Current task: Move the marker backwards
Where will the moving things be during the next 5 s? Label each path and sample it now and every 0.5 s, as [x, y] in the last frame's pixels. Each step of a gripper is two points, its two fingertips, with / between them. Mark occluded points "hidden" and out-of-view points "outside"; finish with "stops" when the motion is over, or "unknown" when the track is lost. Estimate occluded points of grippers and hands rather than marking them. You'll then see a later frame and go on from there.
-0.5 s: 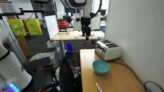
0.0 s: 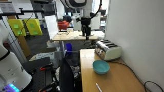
gripper: [87, 40]/[84, 36] [88, 40]/[84, 36] [94, 41]/[90, 38] [98, 53]/[95, 48] [95, 60]/[96, 55] [97, 67]/[101, 61] [97, 68]/[101, 62] [101, 83]/[107, 78] [99, 87]/[107, 82] [97, 88]/[105, 84] [97, 88]/[105, 85]

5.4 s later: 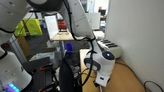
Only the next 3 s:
white marker with purple cap: [101, 89] [102, 89] [110, 88] [118, 86] [119, 87] [119, 87] [119, 88]
gripper: [99, 87]/[102, 86] [100, 86]/[101, 85] [107, 84]/[108, 84] [114, 81]/[115, 80] [115, 83]/[116, 82] [115, 82]/[119, 79] [112, 73]/[116, 67]

